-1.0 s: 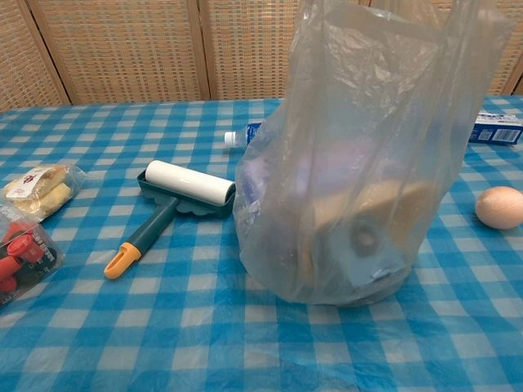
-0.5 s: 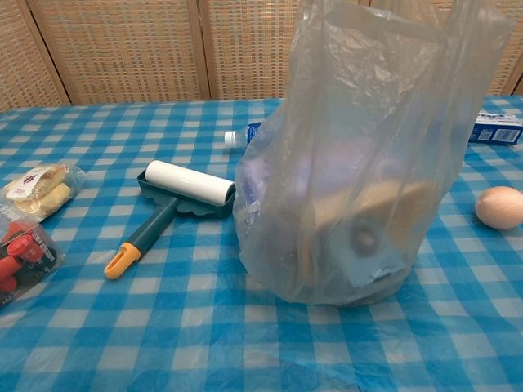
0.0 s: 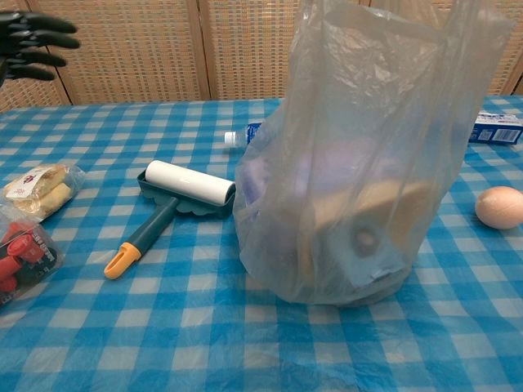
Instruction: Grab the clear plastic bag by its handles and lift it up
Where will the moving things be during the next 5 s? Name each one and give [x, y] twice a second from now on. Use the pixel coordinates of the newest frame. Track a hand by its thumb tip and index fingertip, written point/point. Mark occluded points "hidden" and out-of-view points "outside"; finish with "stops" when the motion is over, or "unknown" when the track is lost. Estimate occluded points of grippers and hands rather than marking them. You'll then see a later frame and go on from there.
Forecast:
clear plastic bag with items inside: [360, 155] [360, 155] [360, 155] [362, 155] [366, 154] [371, 153] [369, 153] [362, 152] [348, 150] [334, 144] [309, 113]
black five-fingered robot hand: [34, 21]/[77, 29] [173, 0]/[221, 0] [269, 0]/[319, 0] [322, 0]/[375, 0] [358, 0]/[413, 0] outside outside outside outside outside outside

